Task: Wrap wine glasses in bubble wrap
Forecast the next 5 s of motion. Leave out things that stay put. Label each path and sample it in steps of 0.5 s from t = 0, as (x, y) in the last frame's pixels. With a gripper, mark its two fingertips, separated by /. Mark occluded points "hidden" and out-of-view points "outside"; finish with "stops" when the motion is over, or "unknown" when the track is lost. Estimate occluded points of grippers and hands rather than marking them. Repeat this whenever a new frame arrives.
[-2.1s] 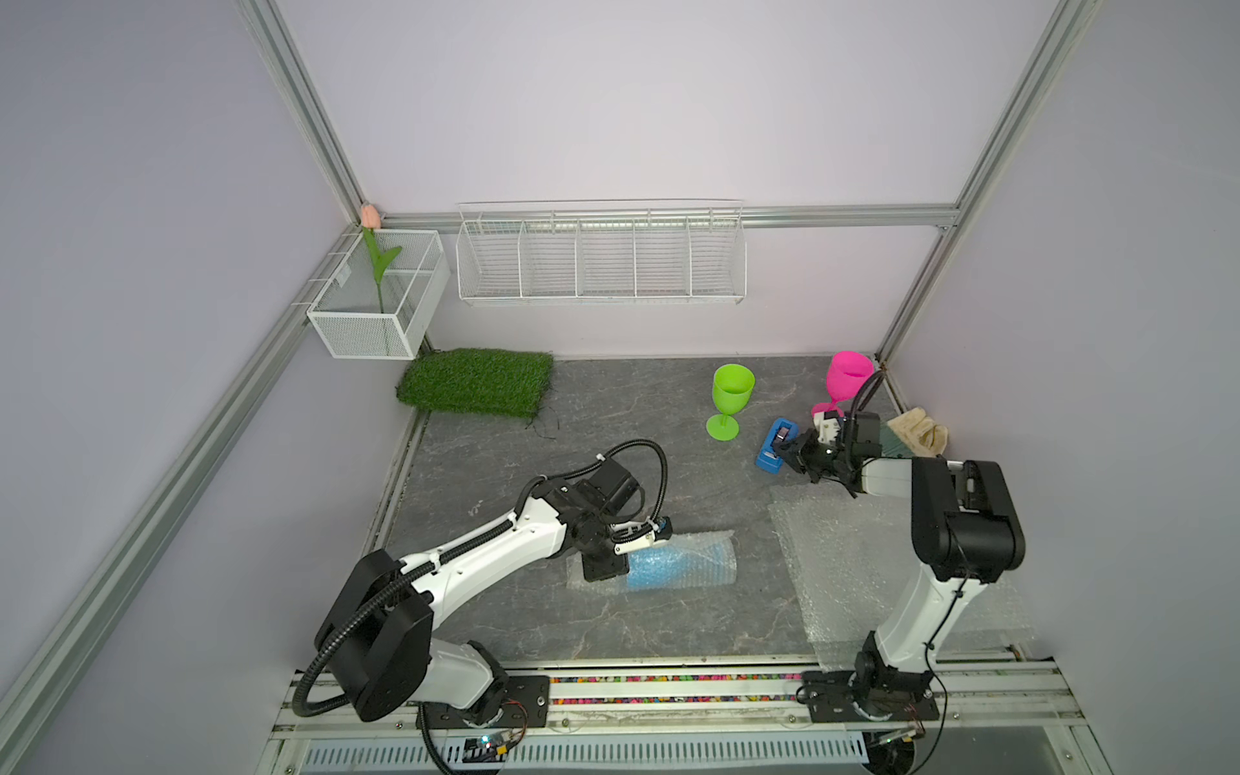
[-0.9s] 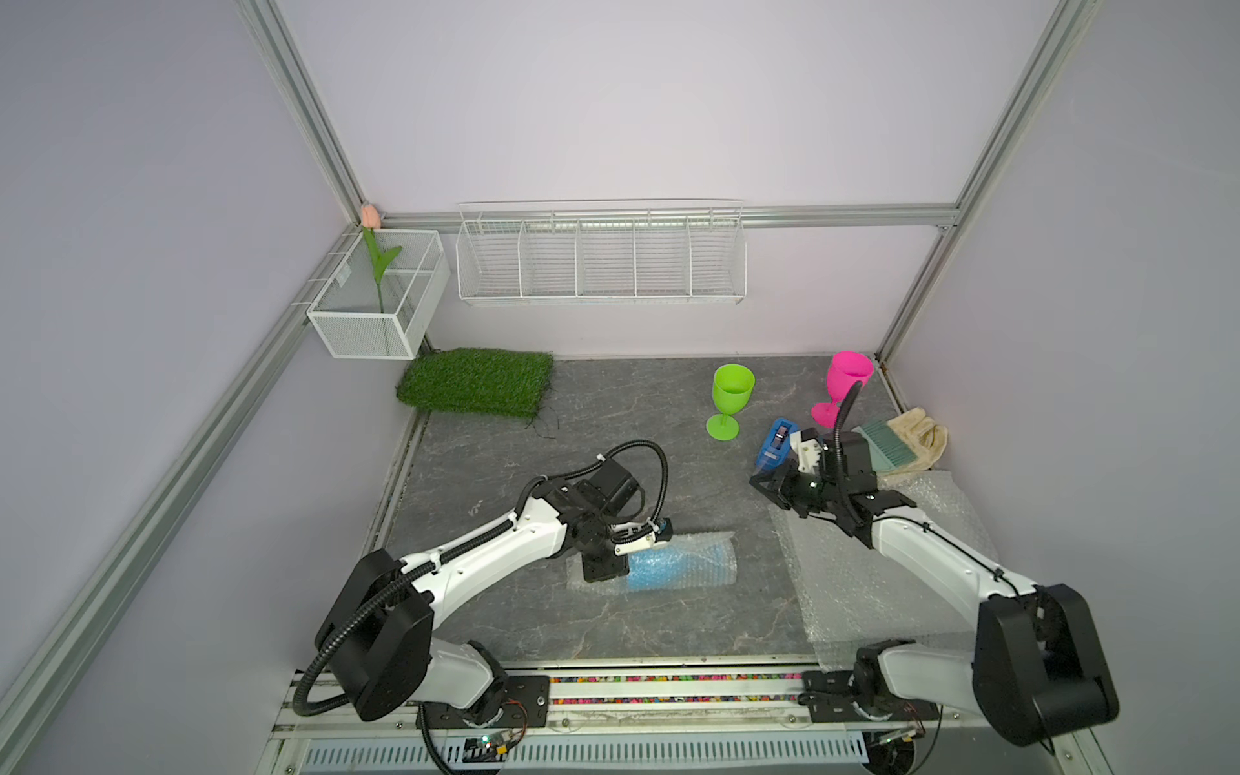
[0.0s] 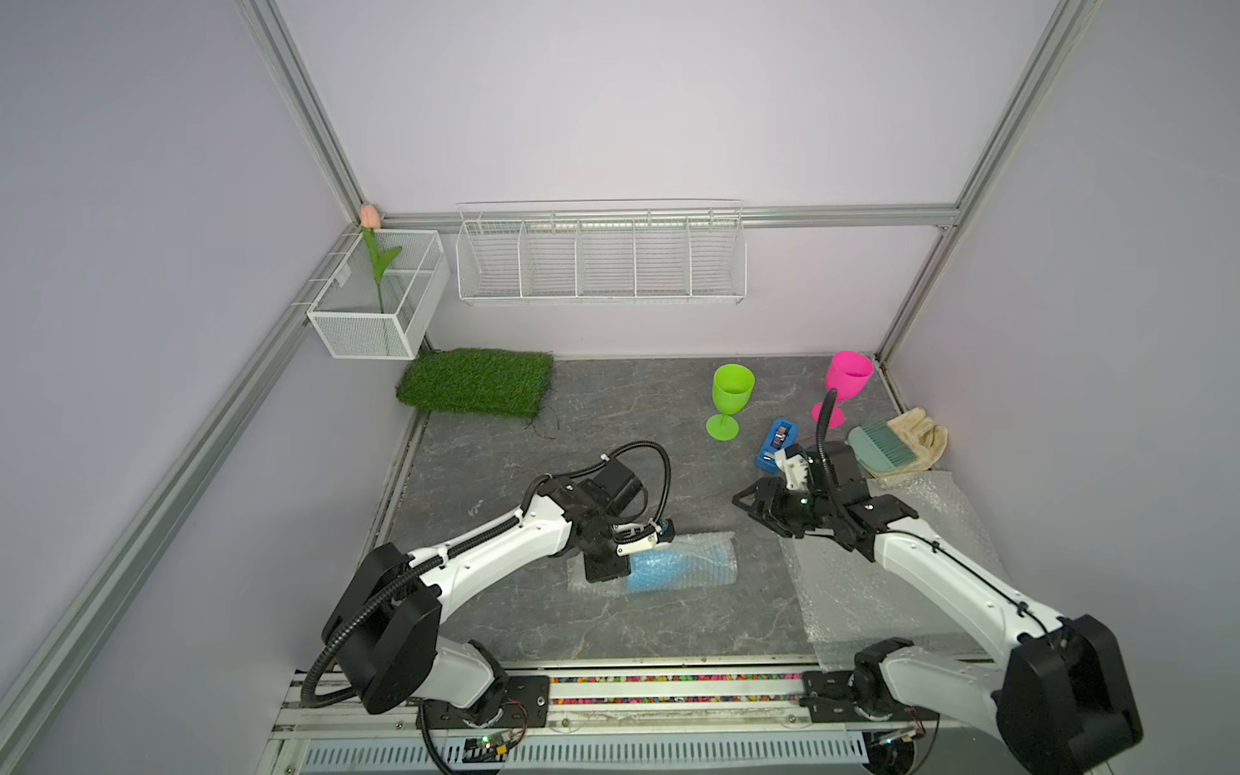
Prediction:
robot's right gripper: (733, 500)/(749, 512) (761, 475)/(777, 487) (763, 464)/(778, 478) (751, 457)/(764, 472) (753, 458)/(759, 466) (758, 463)/(759, 465) (760, 479)/(761, 479) (759, 448)/(760, 449) (757, 450)/(758, 451) (734, 505)/(736, 505) (716, 530)/(717, 530)

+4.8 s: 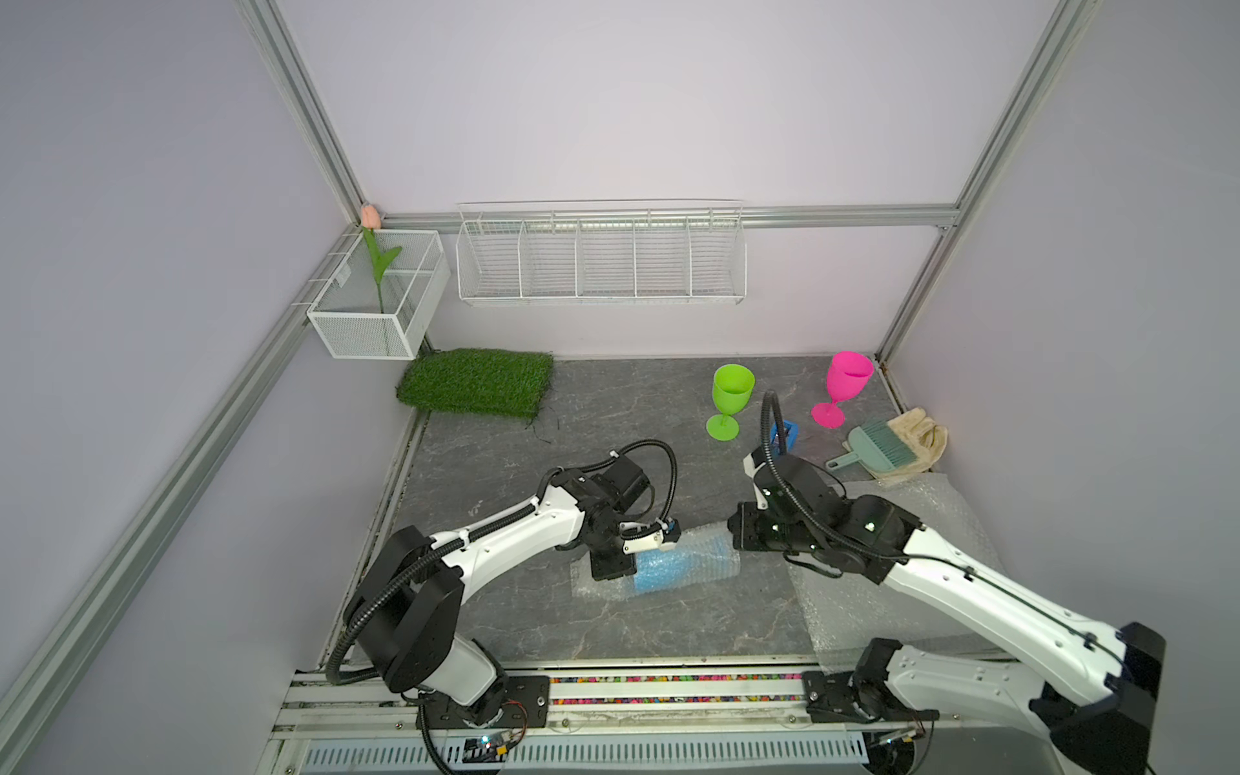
robot's right gripper: (729, 523)/(730, 523) (717, 528)/(719, 528) (746, 550)/(747, 550) (708, 524)/(710, 524) (691, 499)/(694, 499) (684, 499)/(704, 502) (699, 491)/(719, 494) (687, 549)/(691, 550) (698, 556)/(704, 557) (705, 560)/(707, 560) (697, 567)/(704, 567)

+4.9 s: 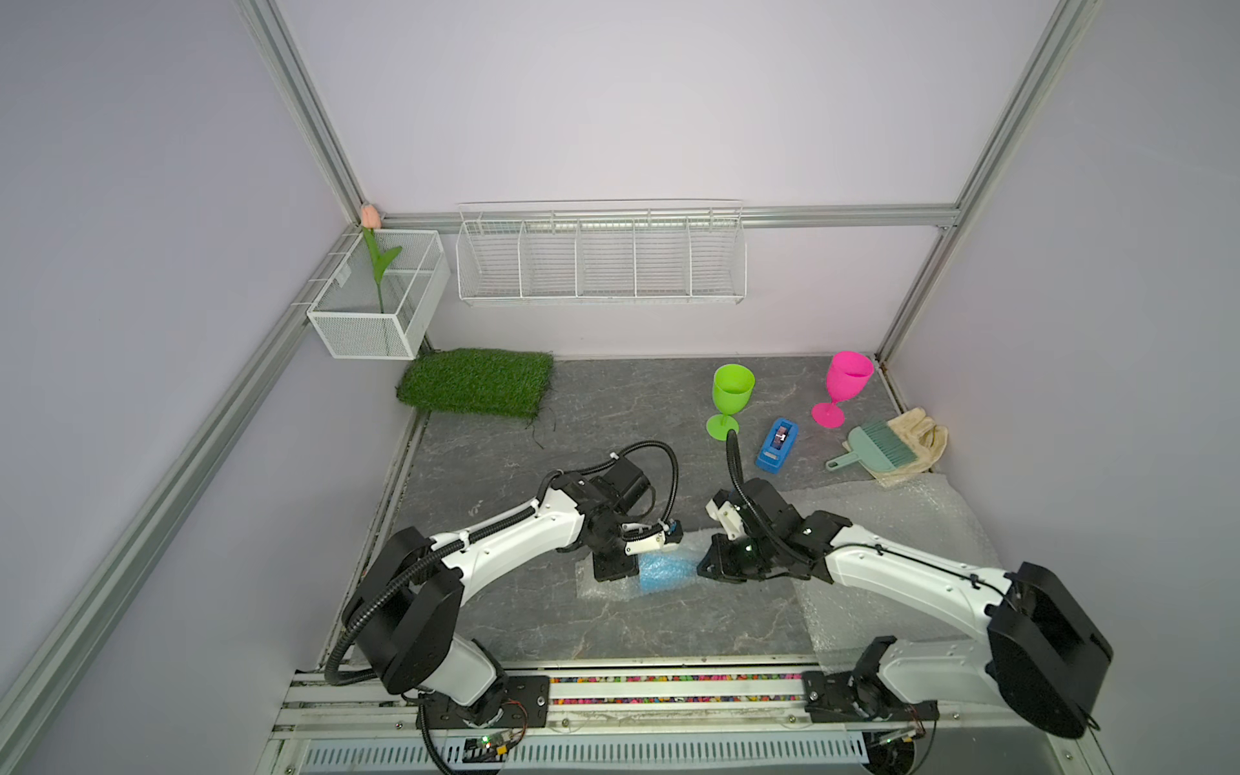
blue wine glass in bubble wrap: (661, 570) (661, 569) (661, 568) (659, 566) (663, 564) (665, 564) (663, 562) (664, 543) (664, 534) (663, 538) (654, 543)
robot's left gripper: (630, 568)/(630, 570) (630, 567)/(631, 568) (631, 564)/(631, 565) (625, 565)/(625, 566) (630, 555)/(631, 557) (631, 552)/(631, 554) (630, 550)/(631, 552) (624, 527)/(629, 549) (579, 491)/(601, 541) (586, 510)/(597, 542) (596, 534)/(597, 536)
robot's right gripper: (697, 571)/(699, 571) (700, 550)/(713, 526) (709, 575)/(708, 537) (703, 565)/(700, 530) (707, 567)/(704, 529) (704, 578)/(702, 538) (699, 587)/(700, 551) (704, 555)/(704, 553) (712, 528)/(712, 526) (710, 546)/(710, 544) (693, 546)/(693, 545)

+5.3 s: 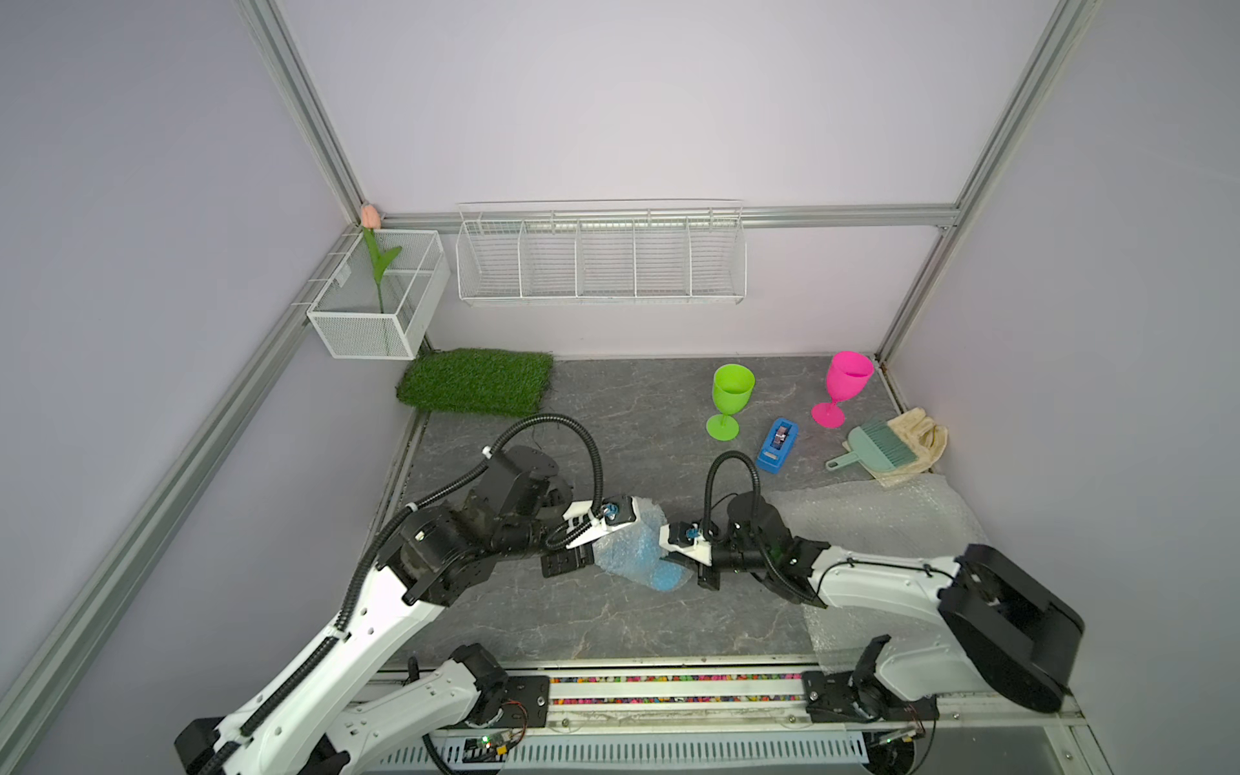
blue wine glass in bubble wrap: (641, 546) (644, 551) (647, 555) (649, 555) (647, 550) (648, 550) (649, 550) (621, 494) (593, 437) (578, 413) (579, 414)
robot's left gripper: (610, 527)/(610, 529) (628, 521)/(628, 523) (636, 548)/(636, 550) (646, 549)/(646, 552) (616, 500)/(625, 520) (602, 516)/(619, 521) (618, 534)/(620, 535) (579, 476)/(581, 476) (559, 398)/(561, 398) (556, 393)/(560, 394) (546, 375)/(566, 380)
robot's right gripper: (657, 556)/(658, 554) (655, 560)/(655, 559) (656, 559)/(656, 558) (656, 558)/(657, 556) (659, 554)/(659, 553) (660, 556)/(661, 554) (660, 557)/(661, 552) (673, 561)/(679, 531) (682, 561)/(687, 534) (687, 561)/(691, 534) (688, 536)/(698, 509)

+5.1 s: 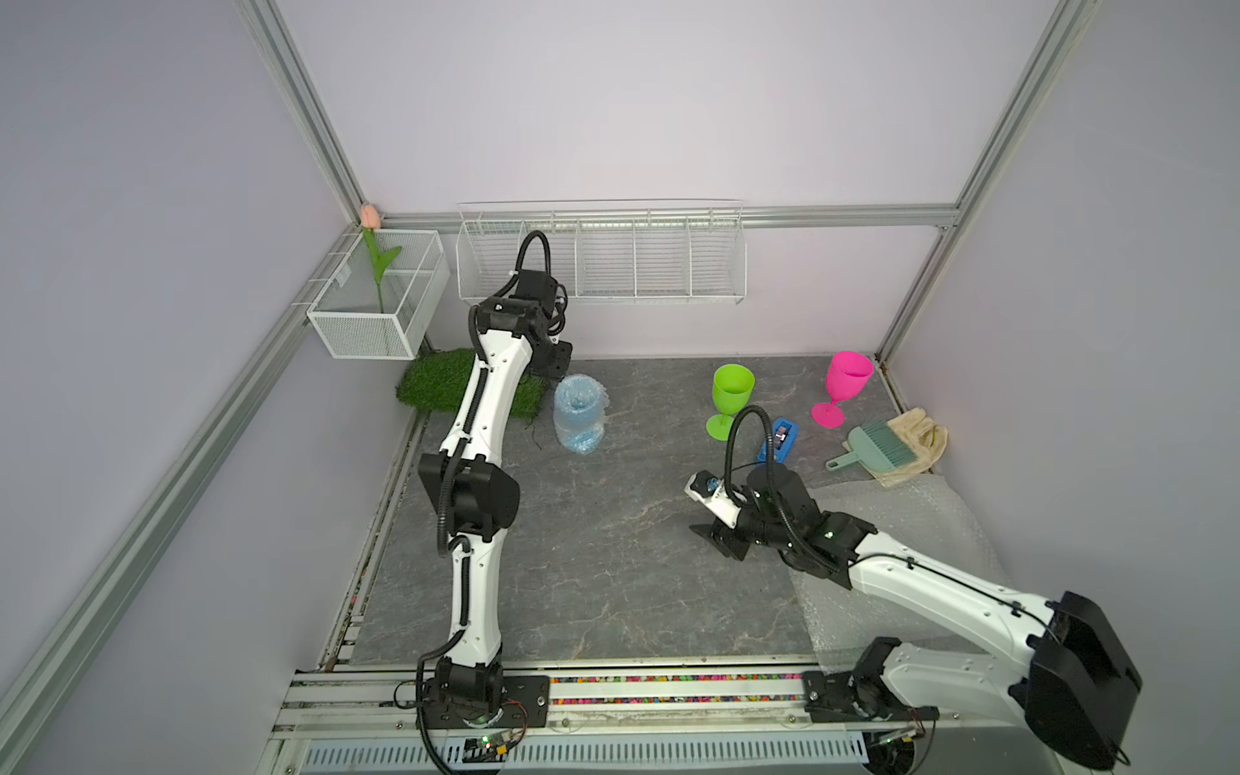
clear bubble wrap sheet: (891, 566) (891, 566) (891, 566) (891, 566) (897, 556) (787, 558) (683, 555) (638, 566) (640, 564) (643, 558) (646, 556)
robot's left gripper: (543, 368)/(564, 373) (536, 396)/(558, 401) (523, 446)/(546, 452) (525, 441)/(548, 447) (525, 440)/(547, 445) (533, 430)/(555, 436) (543, 436)/(566, 443) (535, 477)/(558, 479) (553, 540)/(570, 536) (574, 543)/(590, 539) (570, 532)/(586, 529)
robot's right gripper: (692, 527)/(705, 501) (750, 496)/(772, 492) (785, 532)/(806, 533) (800, 534)/(802, 534) (818, 505)/(820, 505) (704, 504)/(706, 504) (598, 488)/(599, 488) (558, 507)/(581, 509) (662, 520)/(688, 520) (685, 529)/(710, 530) (700, 506)/(734, 505)

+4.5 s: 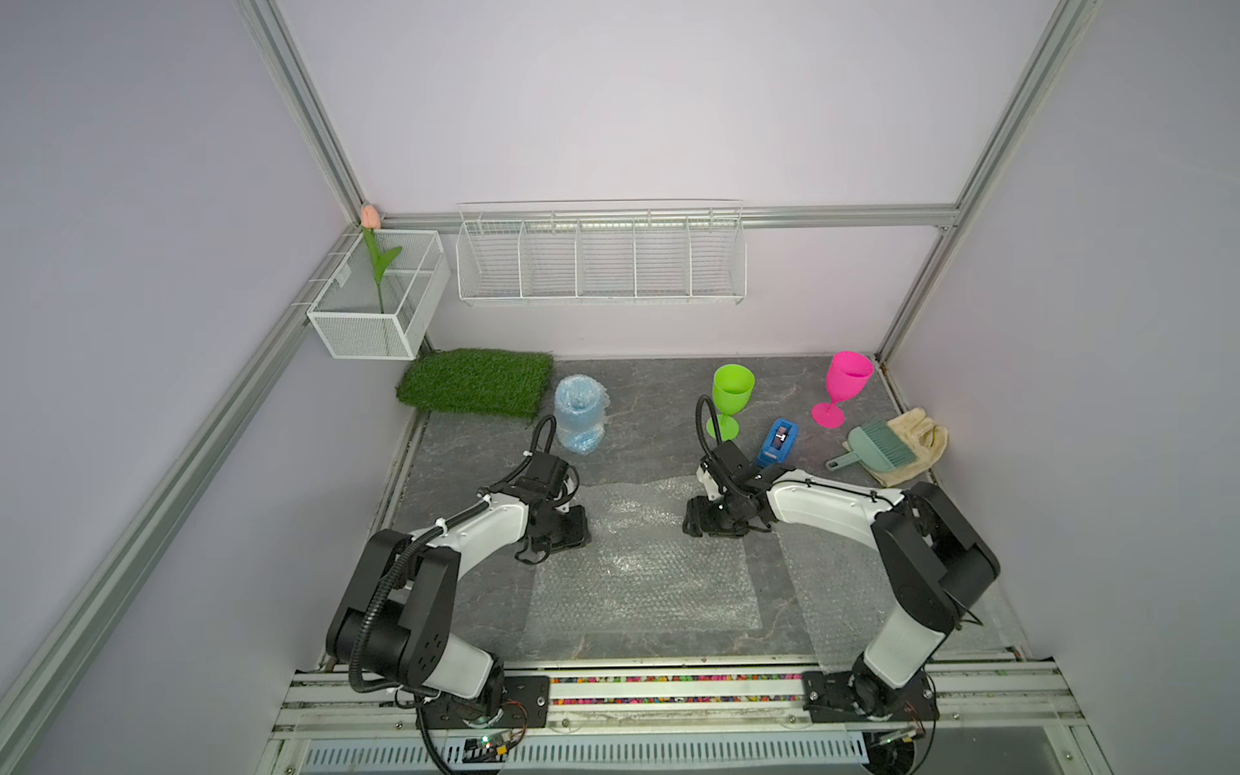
green wine glass: (728, 399) (728, 399) (728, 399) (728, 399) (725, 395) (723, 393) (723, 391) (722, 395) (689, 441) (637, 508) (601, 552)
robot's left gripper: (574, 543)/(590, 539) (570, 532)/(586, 529) (547, 539)/(569, 533) (543, 529)/(568, 523) (539, 523)/(565, 516) (537, 522)/(563, 515) (531, 524)/(558, 517) (531, 534)/(556, 526) (542, 548)/(557, 544) (553, 541)/(554, 541) (555, 536)/(556, 535)
robot's right gripper: (685, 529)/(710, 530) (700, 506)/(734, 505) (720, 480)/(762, 477) (734, 426)/(769, 420) (714, 406)/(744, 397) (708, 393)/(736, 384) (708, 390)/(734, 381) (713, 380)/(740, 370) (683, 420)/(707, 414) (625, 491)/(644, 495) (582, 535)/(606, 546)

